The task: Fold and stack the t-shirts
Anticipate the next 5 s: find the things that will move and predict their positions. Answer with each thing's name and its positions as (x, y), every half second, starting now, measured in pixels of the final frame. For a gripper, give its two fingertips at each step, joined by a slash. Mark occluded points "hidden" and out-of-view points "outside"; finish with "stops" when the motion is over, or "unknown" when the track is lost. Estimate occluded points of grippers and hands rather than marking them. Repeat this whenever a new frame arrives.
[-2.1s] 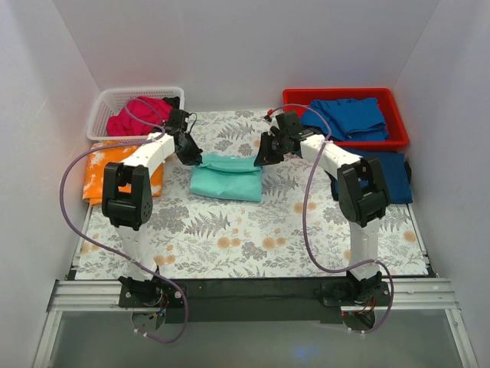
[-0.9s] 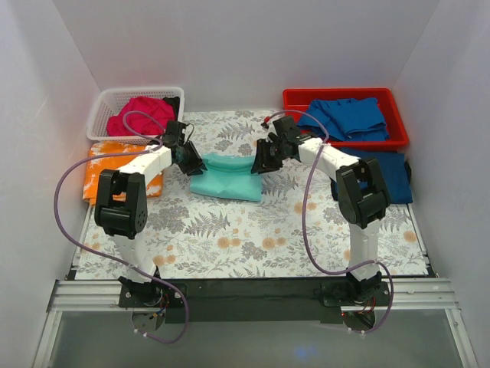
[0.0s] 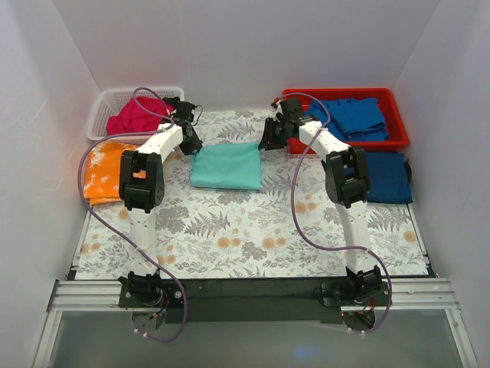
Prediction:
teal t-shirt: (227, 166) (227, 166) (227, 166) (227, 172) (231, 187) (240, 192) (240, 192) (240, 192) (235, 194) (253, 196) (289, 199)
robot's left gripper: (196, 152)/(197, 148) (186, 156)/(188, 153) (207, 155)/(209, 151) (209, 183)/(210, 180) (192, 207)/(194, 204) (184, 200)/(186, 195) (193, 198)/(196, 192) (194, 200)/(196, 196) (199, 195)/(200, 191) (203, 194)/(203, 191) (196, 195)/(197, 192)
robot's right gripper: (259, 147)/(265, 148) (263, 152)/(269, 152) (244, 163)/(250, 162) (246, 184)/(251, 184) (254, 197)/(259, 197) (267, 205)/(273, 204) (266, 193)/(283, 189) (267, 193)/(284, 191) (260, 193)/(267, 192) (266, 198)/(266, 198) (315, 199)/(315, 199)

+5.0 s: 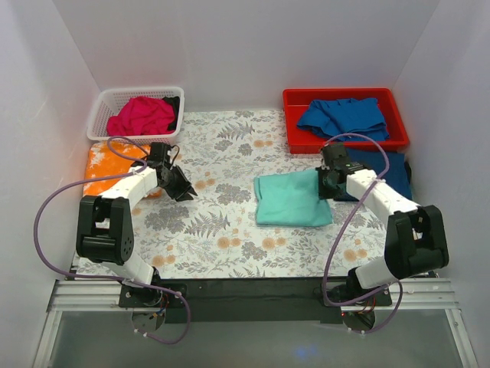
teal t-shirt: (292, 199) (338, 183) (364, 179) (377, 184) (378, 187) (378, 187) (378, 185) stops
robot's left gripper: (196, 196)/(197, 192) (197, 197)/(198, 195) (198, 196)/(199, 194) (198, 196)/(199, 194) (199, 196)/(200, 194) (200, 196)/(201, 194) (199, 198)/(200, 196) (198, 198)/(199, 196) (198, 197)/(200, 195) (199, 192)/(202, 186) (196, 184)/(199, 175)
robot's right gripper: (324, 196)/(324, 196) (371, 175)/(371, 175) (401, 168)/(401, 168) (419, 177)/(419, 177) (408, 178)/(424, 185) (401, 159)/(420, 168) (372, 179)/(387, 185) (357, 175)/(372, 179) (372, 157)/(388, 164) (338, 153)/(358, 156) (299, 154)/(325, 152)

